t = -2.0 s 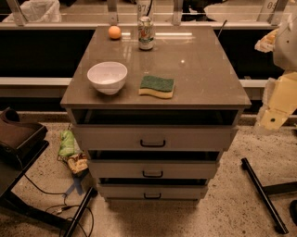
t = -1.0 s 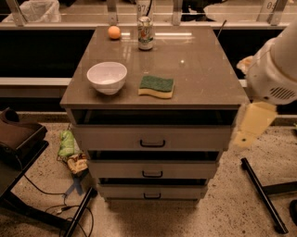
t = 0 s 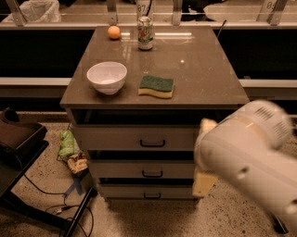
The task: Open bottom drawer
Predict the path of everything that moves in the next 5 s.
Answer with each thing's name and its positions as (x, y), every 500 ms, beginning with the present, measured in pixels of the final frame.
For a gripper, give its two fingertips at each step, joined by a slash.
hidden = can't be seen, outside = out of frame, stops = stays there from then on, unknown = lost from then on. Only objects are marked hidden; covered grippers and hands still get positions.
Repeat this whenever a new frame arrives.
robot gripper with yellow fingers: (205, 120)/(199, 195) (199, 130)/(195, 201) (195, 143)/(192, 210) (190, 159)/(190, 220) (186, 175)/(187, 230) (182, 175)/(187, 228) (179, 176)/(183, 228) (170, 183)/(174, 231) (164, 188)/(167, 232) (162, 189)/(165, 233) (158, 189)/(161, 235)

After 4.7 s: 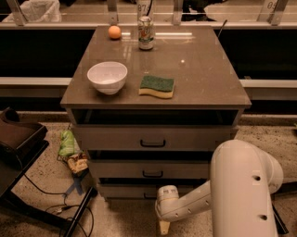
grey drawer with black handle: (152, 189) (152, 189) (152, 189) (152, 189) (152, 189) (152, 193) (152, 195) (152, 196) (152, 197) (152, 198) (152, 200)
robot gripper with yellow fingers: (161, 189)/(164, 234) (157, 190)/(159, 235) (155, 189)/(157, 234) (154, 189)/(156, 228) (151, 190)/(152, 216) (151, 200)/(151, 206) (151, 204)/(151, 209) (151, 206)/(151, 211) (151, 208)/(152, 213) (152, 213)/(153, 217) (154, 215)/(154, 219)

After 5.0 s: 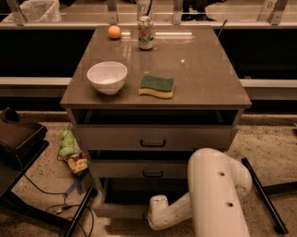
robot gripper with yellow fingers: (154, 215)/(154, 219) (154, 217)/(154, 221) (154, 218)/(155, 223) (155, 218)/(156, 222) (158, 216)/(158, 220) (165, 205)/(166, 209) (167, 201)/(167, 205) (166, 200)/(167, 204) (168, 195)/(168, 200) (170, 192)/(170, 197) (171, 196)/(171, 200)

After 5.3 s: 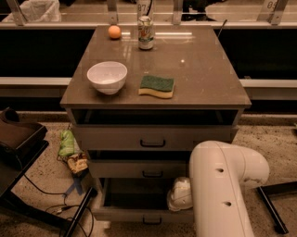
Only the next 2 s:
grey drawer with black handle: (152, 201) (152, 208) (151, 212) (152, 216) (152, 219)
robot gripper with yellow fingers: (173, 205)/(173, 209) (176, 217)/(176, 221) (178, 224)/(178, 228) (179, 230)/(180, 232) (180, 235)/(181, 235)

